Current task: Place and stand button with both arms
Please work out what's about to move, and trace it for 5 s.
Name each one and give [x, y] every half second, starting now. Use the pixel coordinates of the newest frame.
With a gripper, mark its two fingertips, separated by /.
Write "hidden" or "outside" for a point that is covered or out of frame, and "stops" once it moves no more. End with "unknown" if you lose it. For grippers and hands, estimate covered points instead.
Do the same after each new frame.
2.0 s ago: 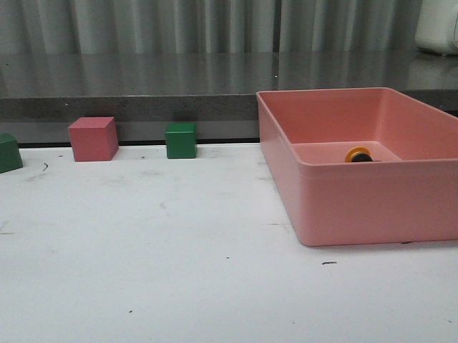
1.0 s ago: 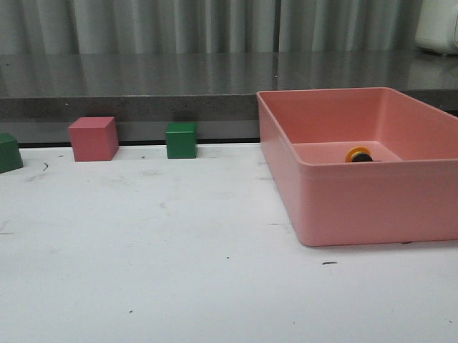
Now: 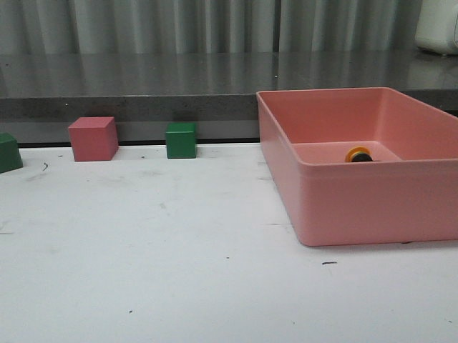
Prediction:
yellow-capped push button: [366, 170] [366, 170] [366, 170] [366, 170] [366, 170] [366, 170] [366, 170] [366, 170] [366, 170] [365, 164] [345, 91]
robot's right gripper: outside outside outside outside outside [406, 77]/[453, 79] [366, 134]/[407, 135] [351, 158]/[389, 160] [351, 180]/[385, 181] [355, 177]/[380, 178] [336, 105]/[362, 105]

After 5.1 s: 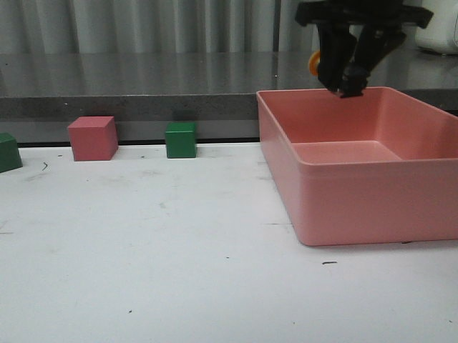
yellow-capped push button: [339, 73] [228, 74] [142, 156] [138, 201] [140, 217] [142, 223] stops
robot's right gripper: [325, 86]/[351, 86] [195, 59]/[227, 63] [122, 184]/[160, 184] [118, 211]/[153, 212] [124, 230]/[158, 233] [119, 230]/[162, 235] [125, 138]/[172, 133] [248, 35]/[292, 31] outside outside outside

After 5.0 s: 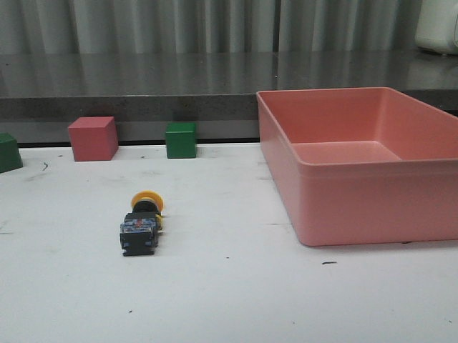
robot's left gripper: outside outside outside outside outside outside/[29, 12] [73, 131]/[126, 129] [108, 187]/[158, 182] [122, 216]/[172, 212] [125, 211]/[174, 206] [119, 229]/[167, 225]

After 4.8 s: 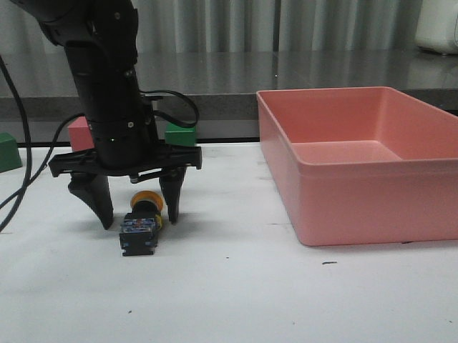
yellow-capped push button: [142, 223] [135, 226] [128, 192] [98, 159] [56, 145] [39, 168] [50, 159] [57, 187] [60, 196] [56, 200] [56, 201]
robot's left gripper: [118, 229]/[167, 225] [129, 231]/[158, 229] [126, 203]/[154, 203] [103, 153]/[130, 154] [62, 138]/[88, 141] [45, 153]/[71, 156] [57, 141]/[82, 143] [67, 187]/[90, 191] [70, 188]/[93, 191] [65, 188]/[100, 193] [54, 176]/[94, 181]

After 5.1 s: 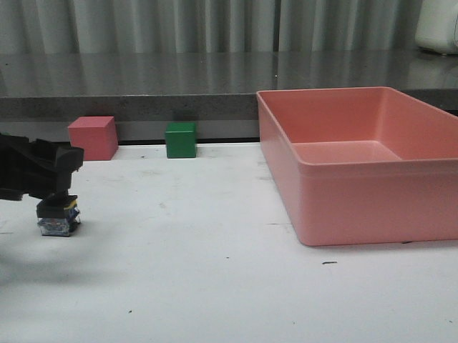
robot's left gripper: [48, 166]/[89, 171] [17, 123]/[61, 126] outside/[27, 113] outside outside stops

